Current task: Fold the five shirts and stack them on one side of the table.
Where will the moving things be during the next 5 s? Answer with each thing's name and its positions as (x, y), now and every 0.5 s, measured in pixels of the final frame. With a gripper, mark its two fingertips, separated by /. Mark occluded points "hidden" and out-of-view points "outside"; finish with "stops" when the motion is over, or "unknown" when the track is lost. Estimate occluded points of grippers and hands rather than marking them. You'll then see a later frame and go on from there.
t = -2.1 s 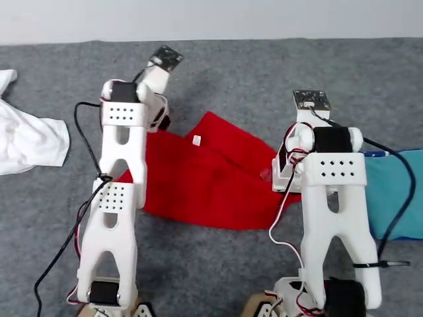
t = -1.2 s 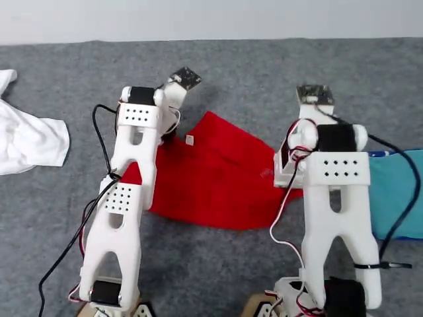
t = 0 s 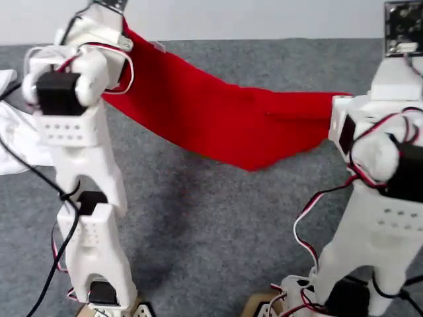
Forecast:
red shirt: (221, 109) (221, 102) (211, 144) (217, 142) (234, 150) (268, 166) (323, 186) (320, 189) (316, 191) (312, 194) (309, 192)
left gripper: (119, 32)/(112, 29) (83, 3)/(74, 1) (7, 36)/(0, 33) (15, 64)/(12, 60) (54, 108)/(48, 105) (74, 121)/(66, 119) (77, 127)/(70, 125) (149, 155)/(142, 150) (190, 168)/(181, 157) (232, 182)/(219, 163) (255, 174)/(243, 155)
right gripper: (350, 103)/(358, 103) (389, 59)/(403, 62) (422, 76)/(422, 78) (422, 75)/(422, 77) (422, 68)/(422, 69) (419, 59)/(422, 62) (417, 60)/(422, 63) (403, 69)/(416, 70) (392, 89)/(403, 90) (380, 109)/(389, 111) (374, 115)/(382, 117)

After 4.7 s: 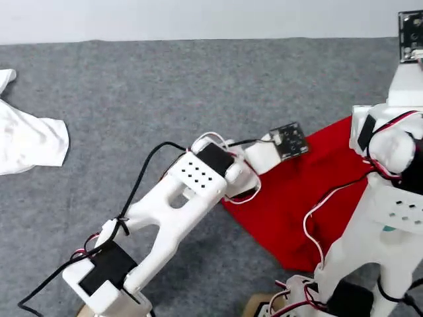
red shirt: (311, 195) (307, 190) (304, 185) (300, 174) (296, 133) (285, 116) (264, 133) (291, 181) (327, 202) (334, 205) (336, 211)
left gripper: (249, 188)/(235, 165) (259, 165)/(248, 149) (269, 143)/(262, 133) (270, 115)/(265, 109) (230, 63)/(227, 53) (182, 35)/(178, 23) (121, 43)/(114, 30) (103, 38)/(97, 29) (158, 127)/(151, 117) (196, 165)/(184, 149) (225, 174)/(210, 156)
right gripper: (375, 118)/(383, 119) (373, 114)/(381, 115) (370, 110)/(379, 111) (374, 104)/(382, 106) (405, 91)/(408, 93) (422, 84)/(422, 88) (422, 89)/(422, 92) (422, 75)/(422, 77) (375, 79)/(383, 80) (365, 85)/(375, 85) (401, 123)/(407, 126)

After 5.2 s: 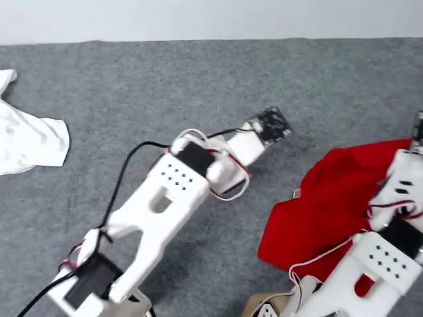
red shirt: (337, 215) (325, 212) (313, 210) (301, 208) (281, 178) (228, 112) (209, 118) (190, 125) (171, 131) (177, 123) (177, 123)
left gripper: (237, 177)/(221, 158) (199, 146)/(181, 130) (160, 114)/(140, 102) (122, 83)/(99, 74) (69, 107)/(44, 104) (56, 137)/(33, 136) (88, 146)/(66, 140) (120, 154)/(99, 144) (152, 162)/(132, 149) (217, 173)/(198, 155) (218, 184)/(204, 166)
right gripper: (419, 141)/(422, 147) (381, 123)/(389, 127) (344, 105)/(354, 108) (306, 87)/(320, 89) (295, 32)/(309, 34) (221, 0)/(233, 0) (230, 15)/(240, 14) (239, 30)/(247, 29) (249, 45)/(254, 43) (271, 41)/(277, 40) (270, 42)/(276, 40)

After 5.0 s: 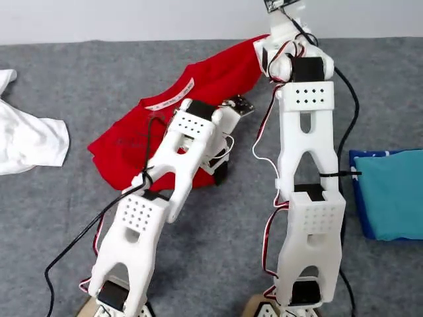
red shirt: (177, 123) (177, 122) (181, 115) (201, 100) (158, 98) (61, 174) (112, 170) (116, 170) (114, 175) stops
left gripper: (218, 184)/(204, 166) (217, 177)/(213, 172) (193, 125)/(188, 120) (122, 57)/(115, 53) (34, 40)/(28, 38) (15, 63)/(14, 60) (91, 71)/(85, 67) (92, 106)/(86, 102) (66, 129)/(61, 125) (62, 135)/(57, 131) (61, 135)/(57, 131)
right gripper: (270, 42)/(276, 40) (270, 42)/(276, 40) (285, 35)/(291, 34) (336, 11)/(345, 9) (394, 4)/(403, 5) (418, 31)/(421, 34) (387, 87)/(401, 89) (291, 153)/(307, 148) (198, 190)/(212, 175) (164, 199)/(178, 180) (157, 200)/(171, 180)

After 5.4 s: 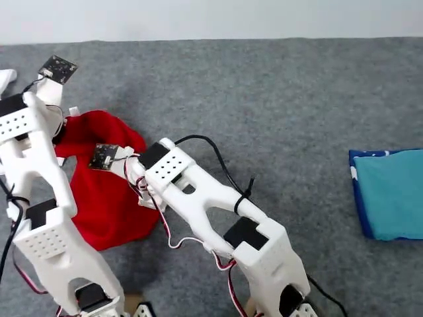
red shirt: (112, 177) (112, 176) (112, 173) (111, 158) (132, 142) (164, 137) (195, 131) (221, 135) (221, 149) (221, 163) (221, 171)
left gripper: (61, 135)/(56, 131) (61, 135)/(56, 131) (61, 135)/(56, 131) (50, 119)/(45, 116) (44, 114)/(38, 110) (44, 106)/(39, 102) (60, 91)/(55, 85) (58, 86)/(51, 80) (58, 100)/(50, 92) (57, 113)/(48, 105) (69, 114)/(61, 105)
right gripper: (151, 201)/(165, 180) (155, 194)/(161, 187) (162, 170)/(166, 166) (173, 135)/(178, 130) (210, 89)/(215, 84) (278, 79)/(284, 72) (317, 74)/(324, 67) (349, 68)/(357, 61) (374, 76)/(381, 67) (399, 84)/(406, 74) (395, 89)/(401, 79)

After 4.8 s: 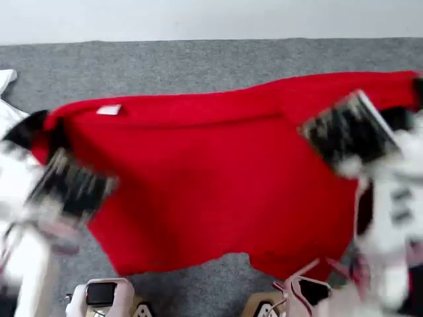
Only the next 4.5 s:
red shirt: (221, 172) (221, 169) (221, 166) (224, 170) (228, 177) (231, 184) (233, 190) (233, 194) (233, 197) (233, 198)
left gripper: (57, 122)/(48, 112) (88, 102)/(80, 95) (119, 83)/(113, 77) (130, 95)/(125, 90) (135, 116)/(131, 110) (140, 136)/(137, 130) (135, 160)/(133, 155) (132, 181)/(131, 175) (131, 191)/(130, 185) (130, 198)/(129, 192)
right gripper: (414, 89)/(420, 78) (366, 88)/(372, 79) (318, 86)/(324, 81) (308, 96)/(314, 91) (309, 109)/(314, 104) (309, 122)/(314, 117) (311, 151)/(315, 145) (305, 191)/(310, 185) (304, 209)/(308, 204) (306, 212)/(311, 207)

